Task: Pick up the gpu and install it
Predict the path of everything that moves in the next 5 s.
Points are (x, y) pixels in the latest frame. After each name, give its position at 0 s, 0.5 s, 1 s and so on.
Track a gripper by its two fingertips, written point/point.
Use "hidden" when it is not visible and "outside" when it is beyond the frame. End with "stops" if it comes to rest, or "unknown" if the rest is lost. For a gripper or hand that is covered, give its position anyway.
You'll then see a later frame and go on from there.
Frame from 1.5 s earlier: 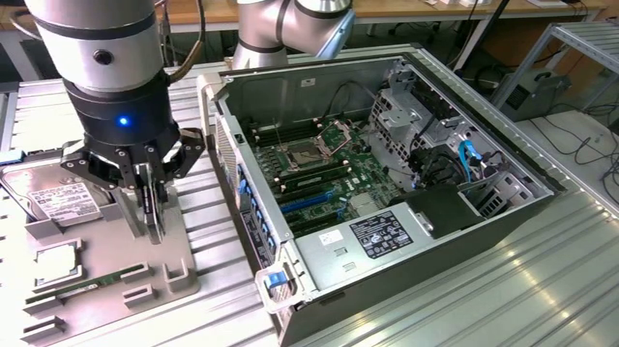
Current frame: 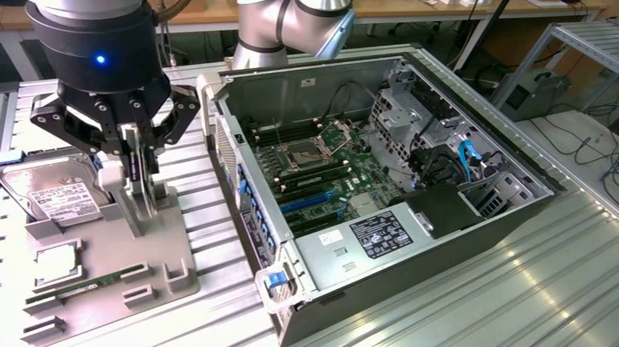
black graphics card: (140, 172) (139, 168) (139, 164) (136, 156) (132, 146) (130, 139) (130, 137) (138, 136) (145, 135) (150, 134) (154, 133)
gripper: (152, 169)/(134, 171) (151, 166)/(133, 169) (150, 164)/(132, 167) (149, 158)/(130, 162) (145, 149)/(126, 152) (143, 141)/(123, 144) (143, 140)/(123, 144) (150, 139)/(130, 142) (156, 138)/(137, 141) (160, 137)/(141, 140) (164, 137)/(144, 140)

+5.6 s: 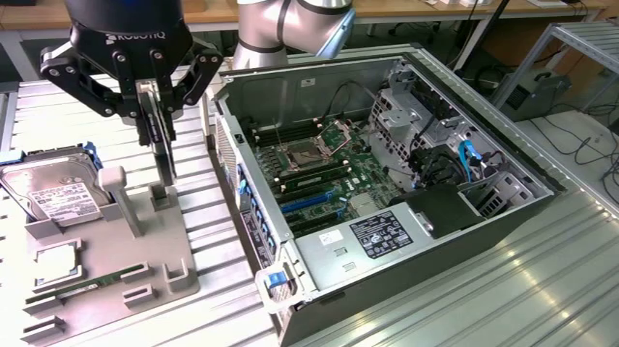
black graphics card: (159, 132) (162, 132) (166, 131) (170, 130) (176, 129) (181, 128) (187, 127) (192, 127) (197, 126) (202, 125) (207, 124)
gripper: (167, 136)/(148, 139) (170, 135)/(151, 139) (174, 135)/(155, 138) (177, 134)/(159, 137) (182, 133)/(164, 136) (186, 132)/(168, 136) (191, 132)/(173, 135) (197, 131)/(179, 134) (201, 130)/(183, 133) (205, 129)/(187, 132) (210, 128)/(192, 131)

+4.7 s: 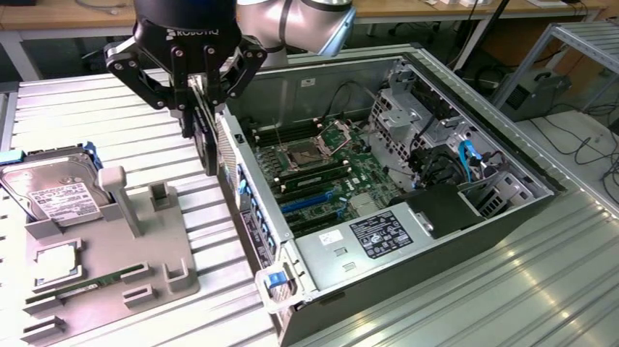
black graphics card: (205, 124) (209, 124) (213, 123) (217, 122) (221, 122) (226, 121) (230, 120) (235, 120) (239, 119) (244, 118) (249, 118)
gripper: (206, 129)/(189, 132) (211, 128)/(194, 131) (215, 127)/(198, 130) (219, 127)/(202, 130) (223, 126)/(206, 129) (227, 125)/(210, 128) (232, 124)/(216, 127) (237, 123)/(221, 126) (241, 123)/(225, 125) (245, 122)/(230, 124) (250, 121)/(234, 124)

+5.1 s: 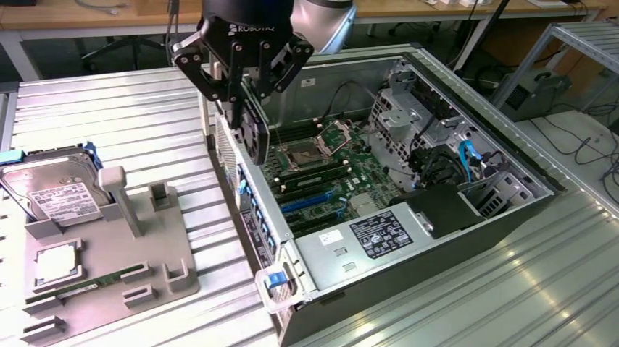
black graphics card: (251, 118) (255, 117) (258, 116) (262, 116) (265, 115) (269, 114) (274, 114) (277, 113) (281, 112) (284, 112) (287, 111)
gripper: (251, 121)/(235, 123) (255, 120)/(240, 123) (259, 119)/(243, 122) (261, 119)/(246, 121) (263, 119)/(248, 121) (267, 118)/(252, 120) (271, 117)/(256, 120) (274, 116)/(260, 119) (277, 116)/(263, 118) (280, 115)/(266, 118) (284, 115)/(270, 117)

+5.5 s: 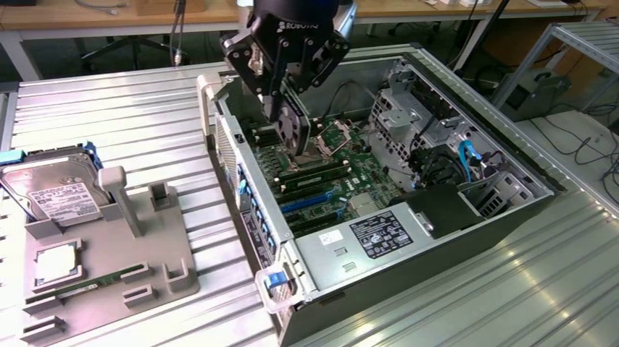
black graphics card: (290, 111) (293, 111) (296, 110) (300, 110) (304, 109) (307, 109) (311, 108) (314, 108) (318, 107) (321, 107) (323, 106)
gripper: (286, 114)/(272, 117) (289, 114)/(275, 116) (292, 113)/(278, 116) (295, 113)/(282, 115) (299, 112)/(286, 114) (302, 111)/(289, 114) (305, 111)/(291, 113) (308, 110)/(295, 113) (313, 110)/(300, 112) (315, 110)/(303, 112) (318, 110)/(305, 112)

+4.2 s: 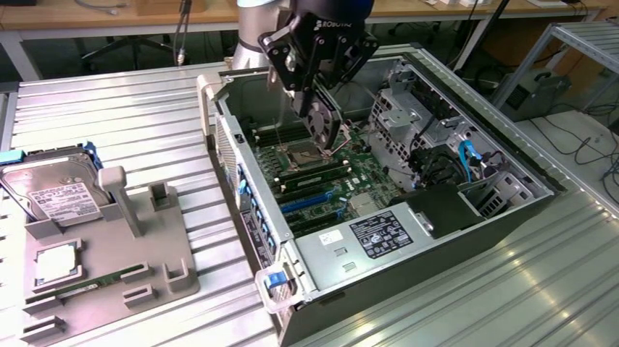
black graphics card: (319, 107) (322, 106) (324, 106) (325, 106) (327, 105) (329, 105) (332, 105) (336, 104) (340, 103) (345, 103) (351, 102)
gripper: (314, 110)/(301, 112) (316, 110)/(303, 112) (318, 110)/(305, 112) (320, 110)/(307, 112) (322, 110)/(309, 112) (324, 109)/(311, 112) (326, 109)/(314, 111) (330, 109)/(318, 111) (333, 108)/(321, 110) (338, 108)/(326, 110) (343, 107)/(331, 109)

